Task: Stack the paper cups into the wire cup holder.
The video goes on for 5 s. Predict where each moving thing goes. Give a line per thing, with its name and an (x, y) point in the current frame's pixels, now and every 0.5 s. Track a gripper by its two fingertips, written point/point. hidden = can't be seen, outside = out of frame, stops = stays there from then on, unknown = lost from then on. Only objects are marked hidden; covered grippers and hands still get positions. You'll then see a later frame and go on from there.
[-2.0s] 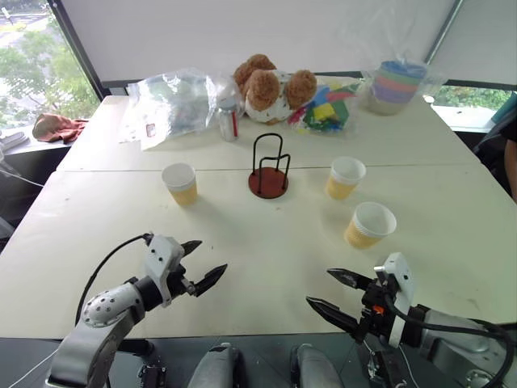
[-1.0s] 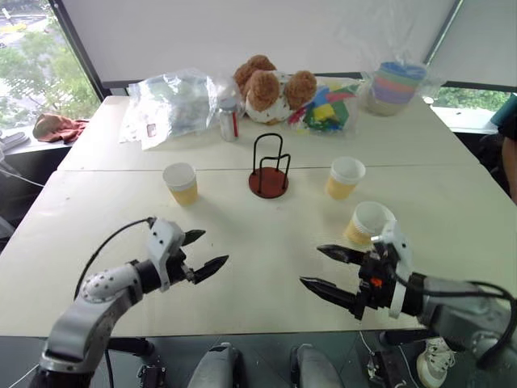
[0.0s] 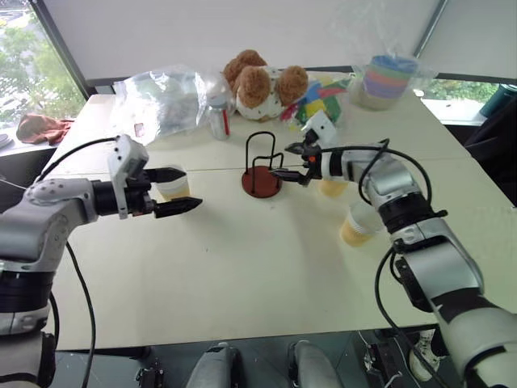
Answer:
black wire cup holder with wooden base: (262, 169) (260, 168) (258, 209) (262, 225) stops
yellow and white paper cup: (363, 223) (363, 223) (363, 223) (363, 223) (363, 223) (363, 223) (363, 223) (364, 223) (352, 208) (304, 149) (271, 177)
left gripper: (187, 173)/(203, 200) (185, 168)/(203, 196) (191, 172)/(207, 199) (185, 206)/(192, 242) (186, 211)/(193, 245) (199, 211)/(205, 246) (214, 213)/(217, 253) (198, 196)/(204, 230) (197, 197)/(204, 230) (197, 194)/(204, 227) (200, 194)/(208, 227)
right gripper: (284, 149)/(269, 171) (272, 154)/(268, 162) (270, 190)/(271, 196) (272, 204)/(274, 210) (271, 200)/(274, 211) (293, 190)/(302, 221) (350, 197)/(351, 229) (359, 216)/(358, 242) (354, 210)/(352, 217) (314, 149)/(312, 157) (282, 176)/(281, 185)

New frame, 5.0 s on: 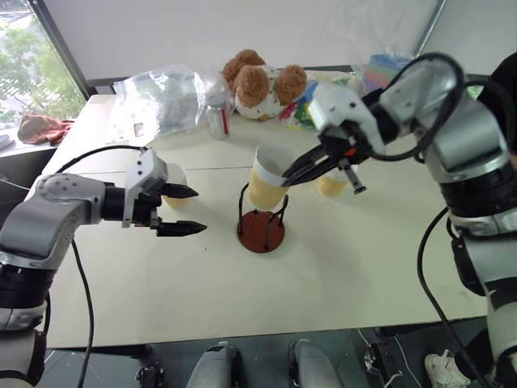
yellow and white paper cup: (271, 177) (261, 214) stops
yellow and white paper cup: (337, 175) (337, 175) (333, 175) (335, 175) (332, 161) (305, 138) (278, 169) (268, 179) (263, 189) (261, 200) (260, 210)
left gripper: (200, 194)/(208, 227) (202, 194)/(212, 226) (200, 188)/(208, 221) (202, 184)/(212, 217) (201, 185)/(210, 217) (195, 191)/(202, 226) (196, 192)/(202, 228) (197, 193)/(202, 229) (191, 189)/(197, 224) (176, 177)/(181, 211) (162, 165)/(166, 198)
right gripper: (282, 176)/(281, 185) (267, 183)/(280, 208) (335, 148)/(336, 168) (335, 167)/(334, 177) (333, 161)/(331, 168) (313, 139)/(312, 148) (290, 167)/(289, 178) (278, 176)/(277, 187) (281, 174)/(278, 188) (306, 155)/(295, 179) (332, 137)/(312, 169)

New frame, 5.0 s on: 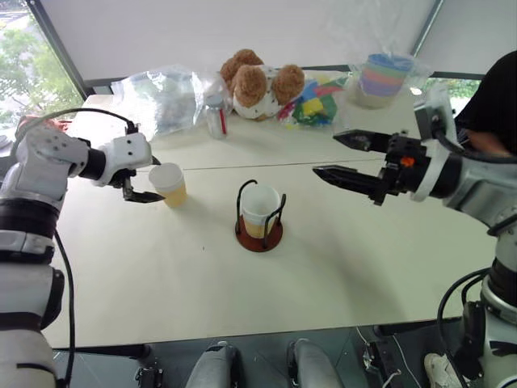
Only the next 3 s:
yellow and white paper cup: (168, 186) (169, 177) (243, 103) (255, 171) (266, 184) (270, 203) (263, 206)
left gripper: (162, 165)/(166, 198) (171, 180)/(172, 189) (240, 117)/(244, 124) (246, 178)/(250, 187) (258, 175)/(251, 195) (275, 166)/(251, 198) (251, 77)/(255, 119)
right gripper: (332, 137)/(312, 169) (340, 138)/(318, 168) (367, 175)/(347, 205) (345, 199)/(327, 232) (347, 198)/(326, 230) (345, 200)/(325, 229) (362, 192)/(338, 217)

